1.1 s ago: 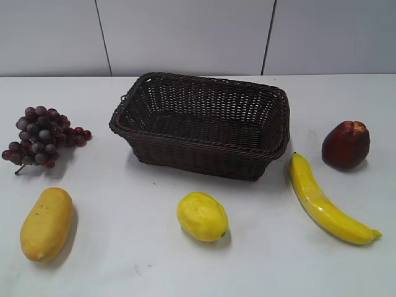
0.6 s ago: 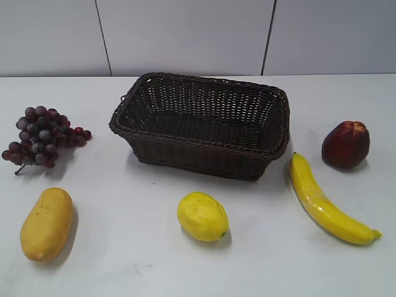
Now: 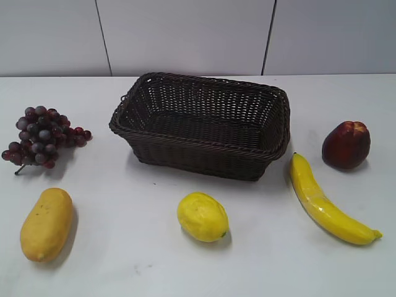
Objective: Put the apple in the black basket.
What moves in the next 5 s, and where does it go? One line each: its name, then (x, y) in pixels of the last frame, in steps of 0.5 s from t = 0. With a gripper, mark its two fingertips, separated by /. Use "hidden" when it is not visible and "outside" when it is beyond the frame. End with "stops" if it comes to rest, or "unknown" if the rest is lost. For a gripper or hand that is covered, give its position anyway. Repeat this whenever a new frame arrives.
dark red apple: (346, 145) (346, 145) (346, 145) (346, 145) (347, 141) (336, 104) (290, 70) (223, 119) (219, 122) stops
robot's right gripper: outside outside (393, 107)/outside (347, 119)/(388, 116) (338, 146)/(375, 144) (345, 109)/(380, 107) (256, 53)/(289, 45) (215, 122)/(240, 108) (213, 127)/(241, 111) (269, 8)/outside outside

